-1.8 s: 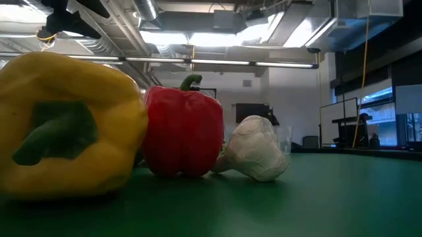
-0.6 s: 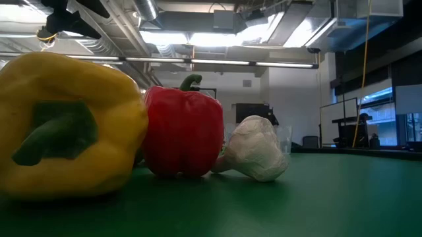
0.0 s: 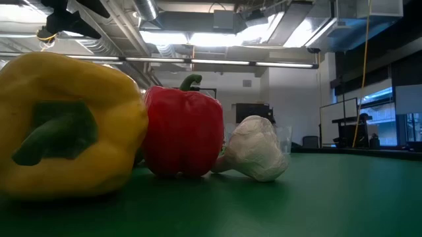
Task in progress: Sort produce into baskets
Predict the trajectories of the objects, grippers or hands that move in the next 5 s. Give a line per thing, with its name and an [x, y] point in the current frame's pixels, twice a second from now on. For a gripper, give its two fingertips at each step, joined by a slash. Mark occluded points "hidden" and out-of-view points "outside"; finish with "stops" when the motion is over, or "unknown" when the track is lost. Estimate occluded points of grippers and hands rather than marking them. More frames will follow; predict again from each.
robot's left gripper: [101, 38]/[109, 19] [101, 38]/[109, 19] [101, 38]/[109, 19] [101, 38]/[109, 19] [100, 39]/[108, 18] [93, 52]/[86, 27] [60, 52]/[37, 21] [58, 69]/outside [83, 92]/[4, 91] [81, 107]/outside [72, 154]/outside
robot's right gripper: outside outside [312, 58]/[329, 84] [184, 48]/[206, 75] [137, 5]/[163, 52] [129, 6]/[157, 51] outside/[137, 22] outside outside outside outside

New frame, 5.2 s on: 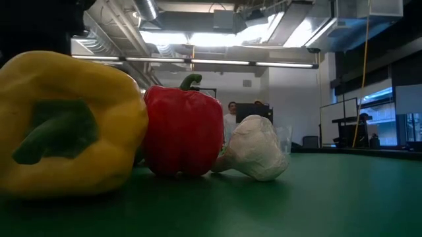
robot's left gripper: [74, 151]/[4, 157] [123, 92]/[80, 83] outside outside outside outside outside outside outside outside outside

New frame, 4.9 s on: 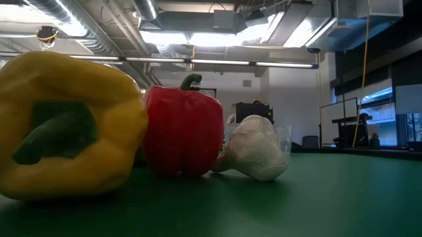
robot's left gripper: outside outside outside outside outside outside [127, 46]/[121, 26] [121, 87]/[117, 77] [105, 121]/[105, 114] [101, 134]/[102, 129] [100, 142]/[99, 140]

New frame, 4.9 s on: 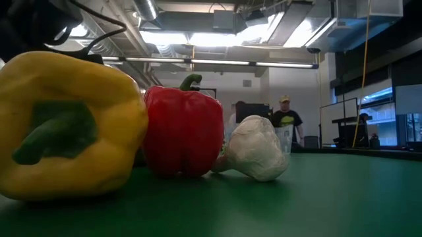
robot's left gripper: [99, 142]/[99, 139] [103, 140]/[103, 138] [102, 140]/[102, 136] [114, 99]/[116, 84] outside outside outside outside outside stops

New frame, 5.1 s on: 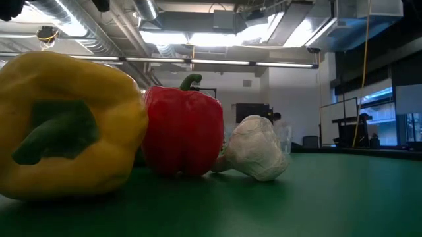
robot's left gripper: outside outside [130, 11]/outside [128, 20]/outside [129, 20]/outside [129, 21]/outside [129, 21]/outside [129, 21]/outside [131, 24]/outside [134, 37]/[127, 5] [135, 28]/outside
robot's right gripper: outside outside outside outside outside outside outside outside outside/[391, 10] [224, 19]/[251, 40] [181, 78]/[210, 93]

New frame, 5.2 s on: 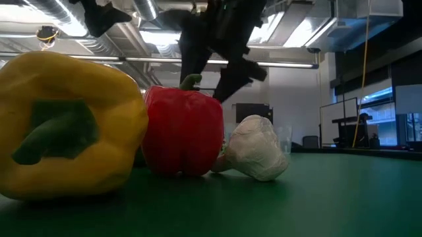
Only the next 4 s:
robot's left gripper: [130, 19]/outside [128, 20]/outside [126, 26]/outside [127, 27]/outside [127, 28]/outside [128, 29]/[121, 1] [117, 59]/[112, 37] [145, 90]/[143, 71] [164, 113]/[164, 106]
robot's right gripper: [182, 97]/[211, 109] [191, 130]/[219, 137] [184, 134]/[212, 142] [185, 137]/[212, 144] [183, 145]/[207, 149] [195, 150]/[196, 150] [190, 113]/[193, 114] [210, 19]/[231, 47] [231, 17]/[254, 43]

